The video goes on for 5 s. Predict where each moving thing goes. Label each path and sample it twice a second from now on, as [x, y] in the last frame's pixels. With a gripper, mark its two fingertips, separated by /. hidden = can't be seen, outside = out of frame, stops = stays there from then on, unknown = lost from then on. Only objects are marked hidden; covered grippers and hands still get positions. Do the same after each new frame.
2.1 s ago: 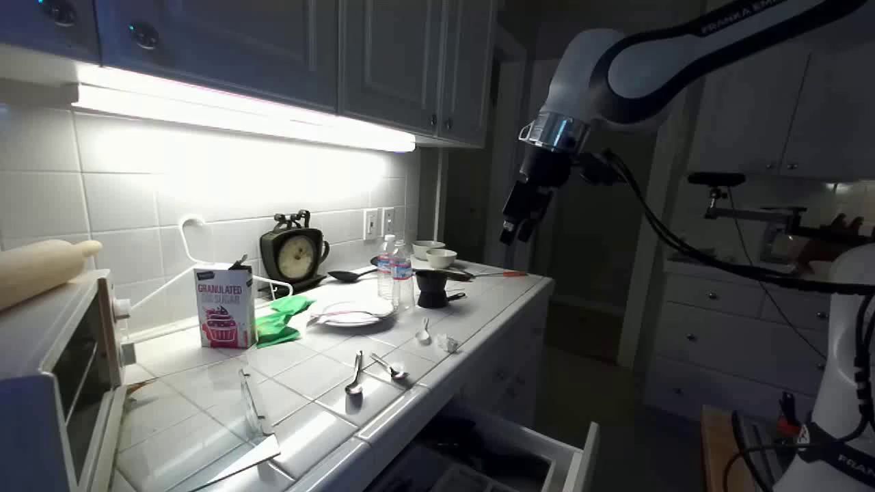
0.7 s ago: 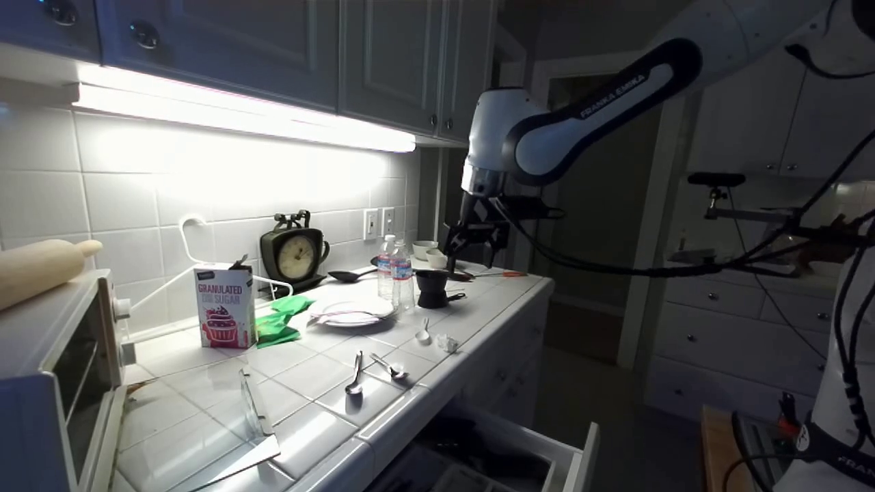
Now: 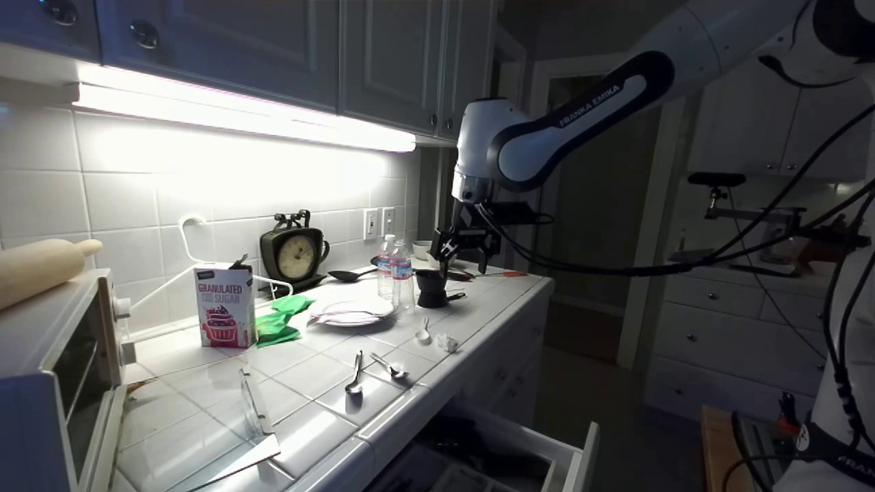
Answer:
gripper: [480, 271]/[444, 275] [465, 285]/[430, 284] [465, 285]/[429, 285] [452, 286]/[417, 281] [433, 297]/[401, 290] [419, 298]/[389, 293] [410, 305]/[380, 301] [393, 308]/[375, 306] [394, 308]/[371, 305] [405, 305]/[374, 300] [405, 312]/[376, 309]

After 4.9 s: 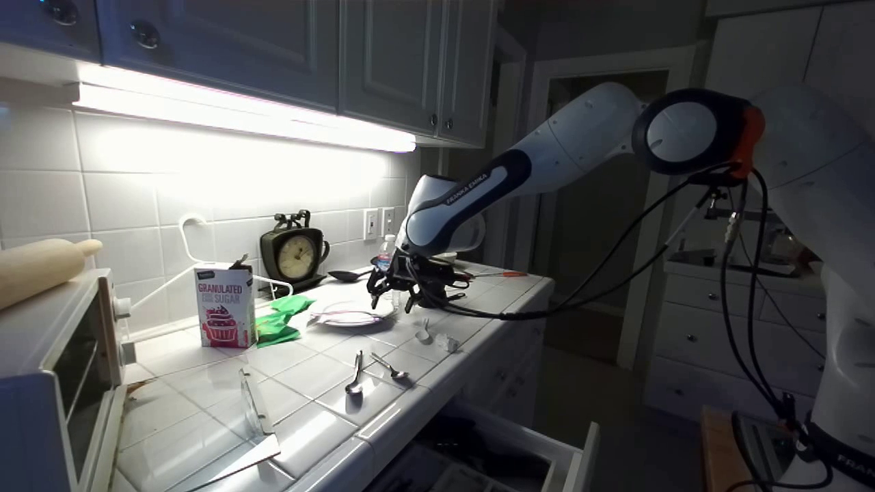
gripper: [406, 310]/[375, 307] [399, 315]/[382, 314] [389, 308]/[382, 307] [386, 301]/[380, 300] [385, 300]/[380, 299] [387, 299]/[382, 297] [387, 298]/[382, 296] [386, 290]/[381, 289] [387, 288]/[376, 285] [382, 290]/[356, 286] [374, 297]/[348, 300]

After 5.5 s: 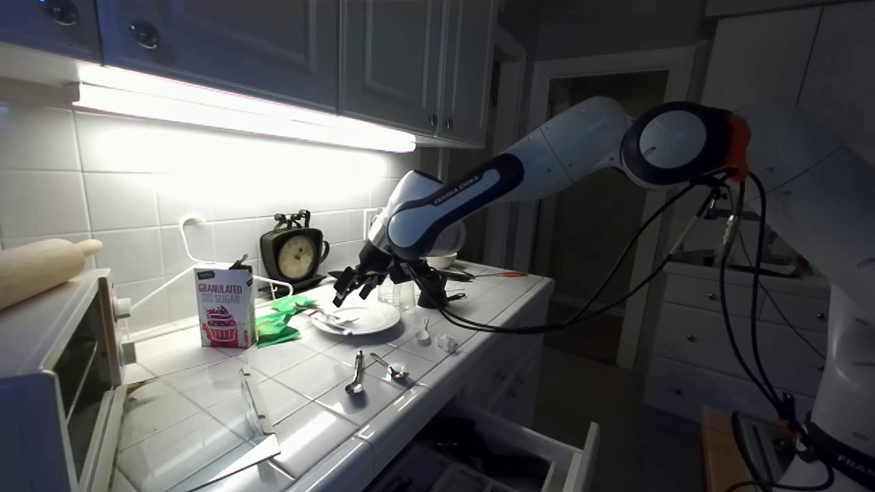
iridescent purple utensil: [330, 314] [330, 314] [330, 314] [330, 314] [330, 314] [330, 314] [330, 314] [330, 311] [330, 297] [337, 290] [342, 301]
gripper: [362, 297]/[338, 304] [352, 301]/[329, 309] [343, 306]/[329, 312] [335, 310]/[334, 311] [340, 307]/[331, 311] [345, 304]/[324, 312] [334, 313]/[326, 316] [333, 313]/[331, 314] [338, 299]/[336, 300] [341, 292]/[338, 293] [346, 302]/[344, 303]

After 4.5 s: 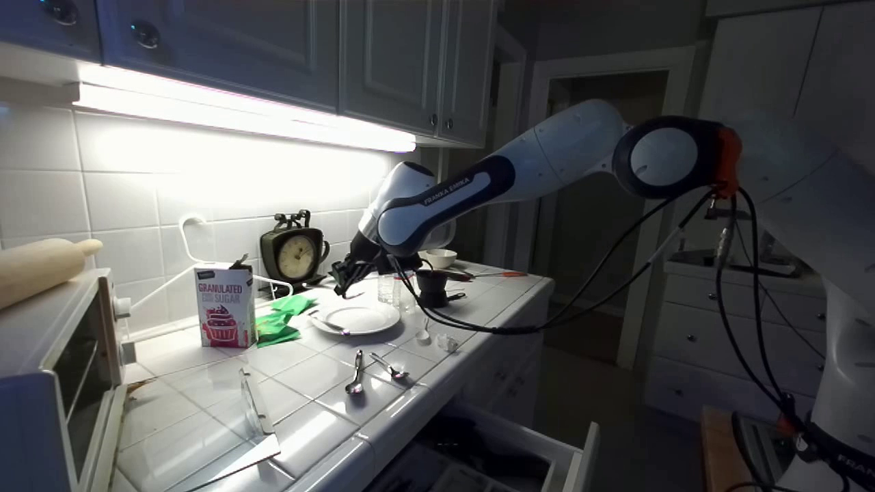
iridescent purple utensil: [336, 290] [341, 300] [359, 308] [382, 320] [391, 327] [392, 328] [398, 330] [403, 335] [400, 340] stops
gripper: [341, 292]/[338, 292] [345, 302]/[343, 302] [369, 309]/[368, 309] [390, 318]/[390, 319] [400, 325]/[400, 326] [403, 326]/[403, 327] [407, 327]/[408, 328] [417, 333]/[417, 335] [416, 339]/[417, 341] [413, 334]/[416, 344] [411, 313]/[410, 328]

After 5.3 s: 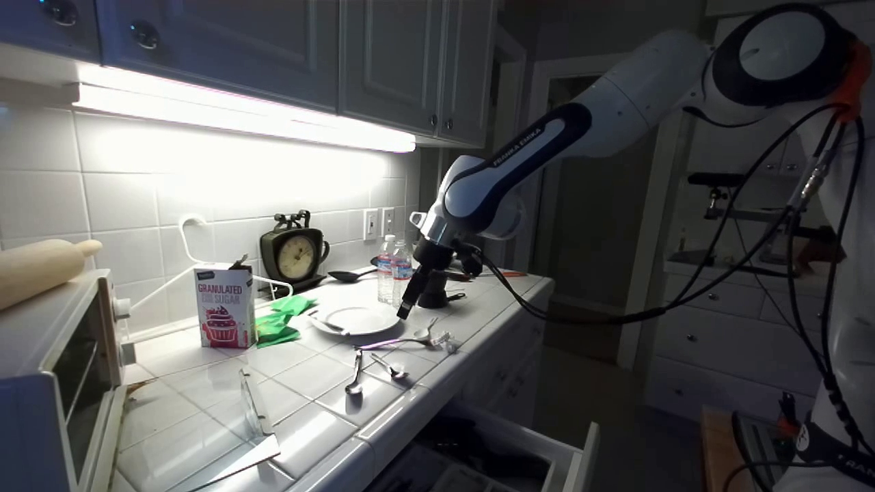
gripper: [411, 303]/[402, 317] [400, 298]/[379, 309] [383, 304]/[357, 314] [367, 308]/[339, 317] [354, 314]/[327, 322] [338, 321]/[326, 325] [328, 321]/[328, 321] [330, 320]/[327, 321] [337, 317]/[319, 323] [327, 320]/[323, 322] [326, 320]/[325, 320]

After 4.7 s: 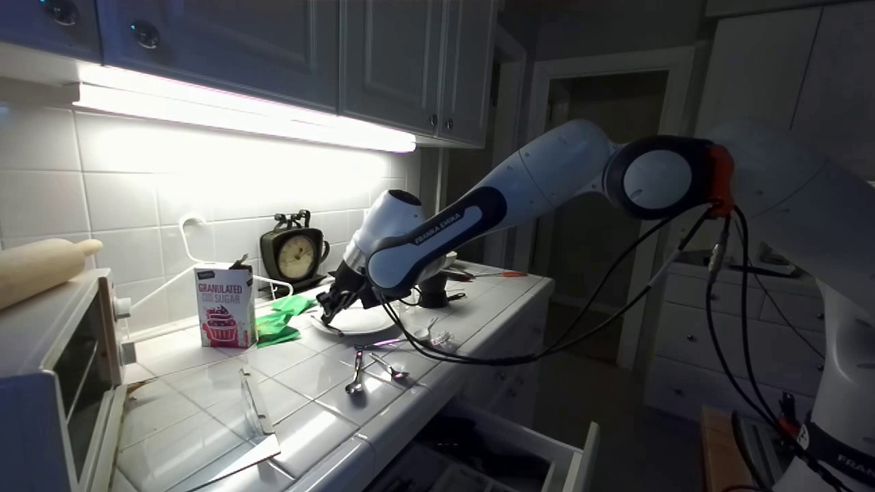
silver utensil: [327, 325] [325, 325] [325, 325] [325, 325] [325, 325] [326, 325] [330, 325] [330, 325] [332, 325] [338, 316] [344, 305]
gripper: [326, 320]/[325, 320] [329, 319]/[322, 321] [341, 308]/[317, 316] [346, 305]/[317, 317] [354, 317]/[327, 330] [353, 326]/[333, 335] [348, 326]/[335, 333] [347, 327]/[336, 333] [343, 327]/[337, 330] [342, 327]/[336, 330] [340, 316]/[334, 319]

